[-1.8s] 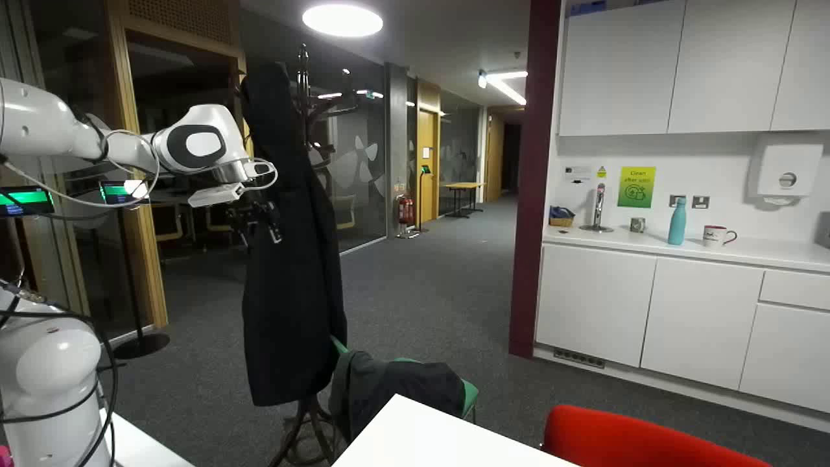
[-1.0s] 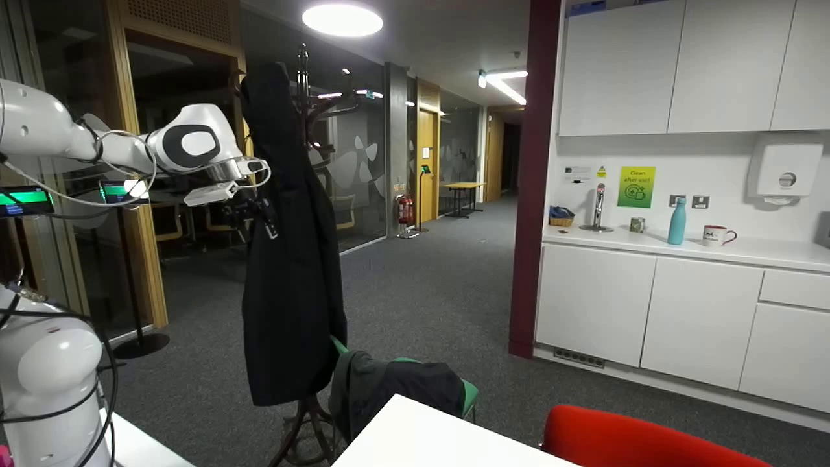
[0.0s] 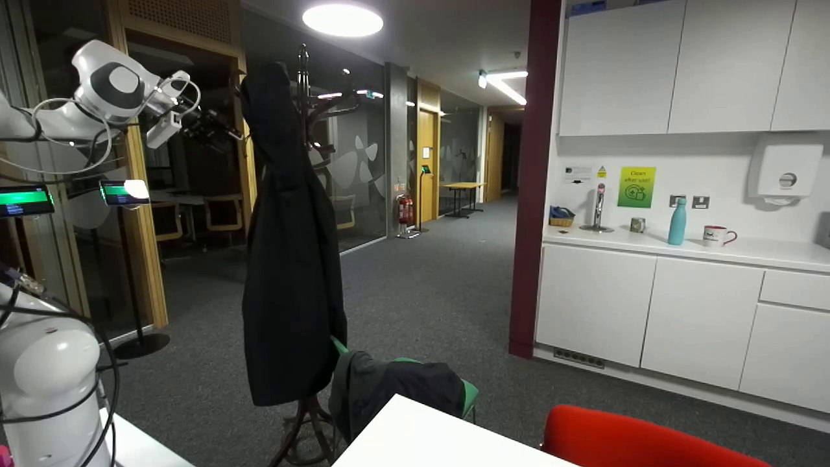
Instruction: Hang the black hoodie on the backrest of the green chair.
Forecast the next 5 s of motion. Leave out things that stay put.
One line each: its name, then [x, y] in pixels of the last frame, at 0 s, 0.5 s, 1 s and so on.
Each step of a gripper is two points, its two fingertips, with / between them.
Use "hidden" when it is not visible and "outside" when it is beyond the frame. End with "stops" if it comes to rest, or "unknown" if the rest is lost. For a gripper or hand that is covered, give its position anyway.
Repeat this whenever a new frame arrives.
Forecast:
gripper: [243, 138]/[227, 150] [239, 98]/[224, 114] [246, 123]/[233, 137] [251, 125]/[242, 135] [252, 117]/[241, 124] [257, 113]/[239, 117] [246, 96]/[226, 105] [249, 81]/[229, 94] [262, 79]/[245, 94] [265, 92]/[259, 98] [257, 84]/[257, 85]

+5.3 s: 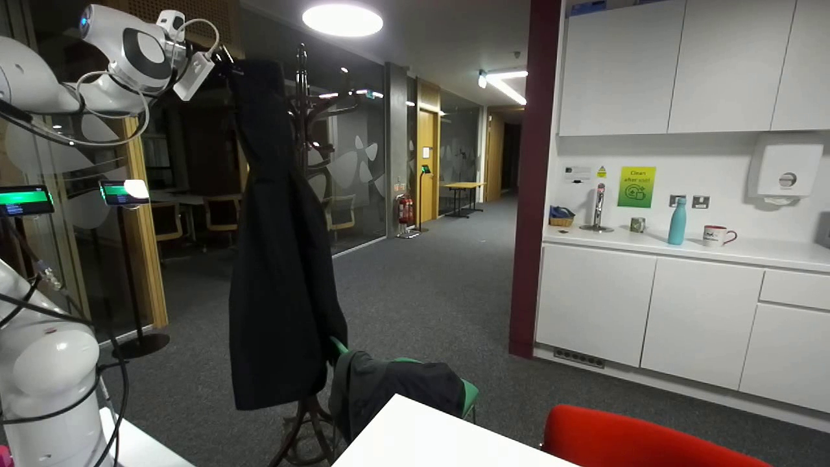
black hoodie: [280, 259] [243, 295] [218, 318] [244, 325] [270, 332] [289, 339] [289, 339] [289, 339] [299, 343] [314, 342] [326, 341]
gripper: [243, 72]/[242, 73] [226, 76]/[226, 77] [232, 91]/[232, 91] [254, 123]/[254, 124] [286, 154]/[285, 155] [297, 176]/[297, 176] [297, 176]/[297, 176] [297, 178]/[297, 178] [313, 187]/[313, 187] [335, 177]/[334, 177] [357, 178]/[357, 178]

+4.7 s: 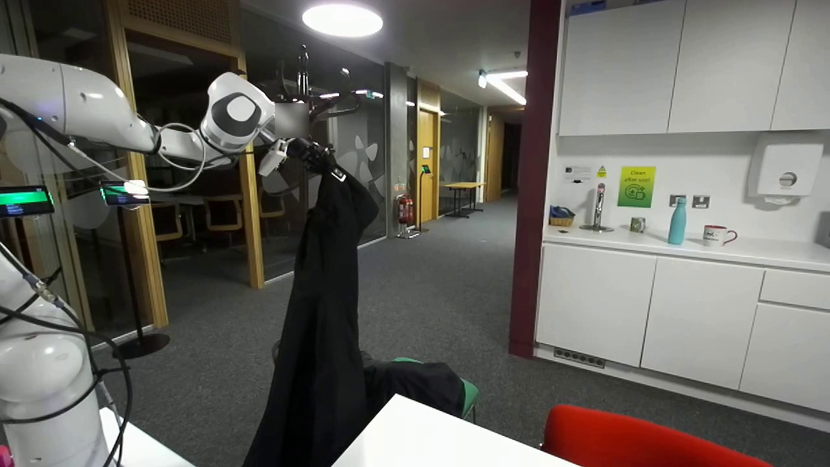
black hoodie: [320, 342] [331, 340] [336, 342] [340, 343] [350, 340] [356, 341] [365, 344] [367, 347] [369, 350] [372, 354] [375, 361]
gripper: [345, 179]/[344, 179] [367, 177]/[366, 178] [372, 180]/[372, 180] [376, 192]/[376, 192] [401, 185]/[400, 185] [411, 184]/[411, 184] [423, 195]/[423, 196] [430, 206]/[430, 206] [429, 206]/[429, 206] [433, 221]/[433, 221] [441, 251]/[440, 251]

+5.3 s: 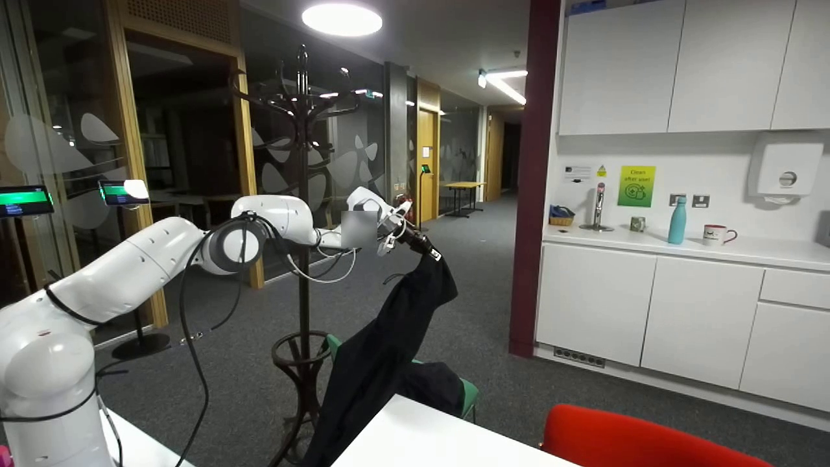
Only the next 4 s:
black hoodie: [377, 366] [377, 366] [375, 365] [375, 367] [376, 377] [378, 388] [379, 396] stops
gripper: [439, 257]/[439, 257] [440, 253]/[438, 255] [442, 248]/[435, 253] [442, 245]/[433, 250] [430, 224]/[421, 222] [418, 205]/[408, 200] [412, 191]/[402, 185] [403, 189]/[393, 187] [402, 183]/[391, 183]

